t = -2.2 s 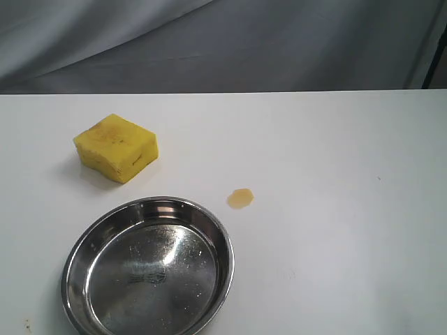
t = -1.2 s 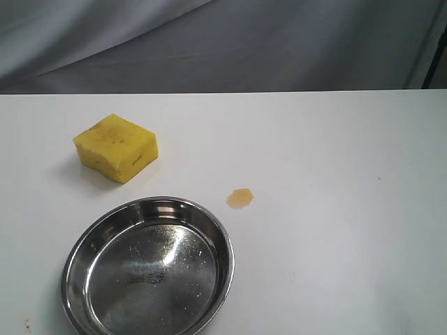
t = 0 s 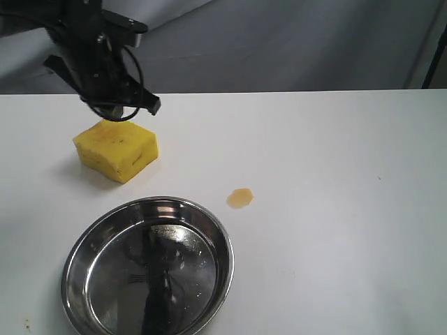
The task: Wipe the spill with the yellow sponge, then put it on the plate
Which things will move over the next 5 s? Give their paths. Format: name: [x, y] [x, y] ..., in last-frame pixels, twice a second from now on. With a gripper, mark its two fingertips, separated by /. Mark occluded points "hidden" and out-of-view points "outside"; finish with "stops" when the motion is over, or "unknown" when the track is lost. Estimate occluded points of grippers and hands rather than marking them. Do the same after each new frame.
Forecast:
yellow sponge: [116, 148] [116, 148] [113, 149] [110, 151] [142, 149] [188, 166] [228, 185] [257, 205] [252, 203] [209, 176] [223, 180]
robot's left gripper: [122, 116]/[122, 116] [135, 127]/[160, 137] [124, 136]/[152, 149] [131, 148]/[133, 150] [161, 142]/[163, 143] [219, 167]/[220, 168] [258, 197]/[260, 198] [303, 231]/[305, 232] [276, 203]/[277, 204] [220, 169]/[221, 169] [236, 177]/[238, 177]

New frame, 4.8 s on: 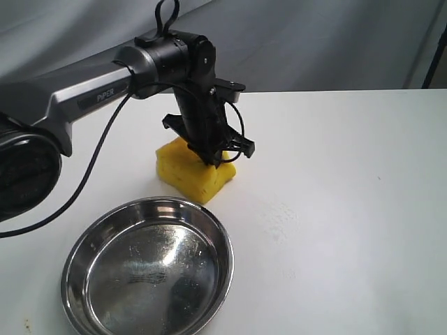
yellow sponge: [195, 169] [266, 197] [309, 230] [272, 204] [227, 182] [226, 184] [267, 207] [256, 204] [187, 170] [198, 177] [279, 220]
robot's left gripper: [218, 168]/[219, 168] [296, 204]/[297, 205] [343, 241]/[345, 242] [298, 202]/[300, 202] [228, 165]/[229, 165] [247, 180]/[248, 180] [318, 230]/[319, 230] [281, 199]/[283, 200] [196, 162]/[197, 162] [228, 173]/[230, 173] [320, 229]/[322, 230]

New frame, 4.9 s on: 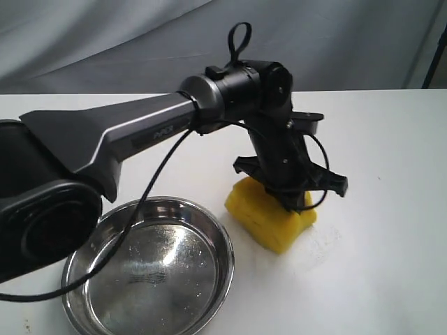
yellow sponge: [270, 213] [314, 248] [286, 224] [258, 200] [230, 176] [252, 147] [206, 178] [152, 245] [144, 255] [145, 250] [145, 249]
robot's left gripper: [303, 216]/[305, 216] [344, 251]/[346, 252] [252, 177]/[253, 177] [194, 156]/[195, 156] [255, 169]/[257, 169] [281, 141]/[282, 141] [230, 153]/[231, 154] [164, 241]/[166, 242] [160, 237]/[194, 261] [171, 183]/[171, 183] [43, 163]/[43, 163]

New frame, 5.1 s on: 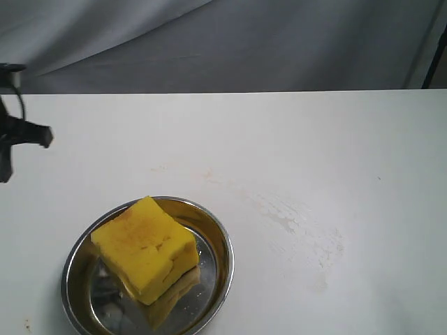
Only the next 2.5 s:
robot's left gripper: [8, 174]/[8, 174] outside outside outside stops

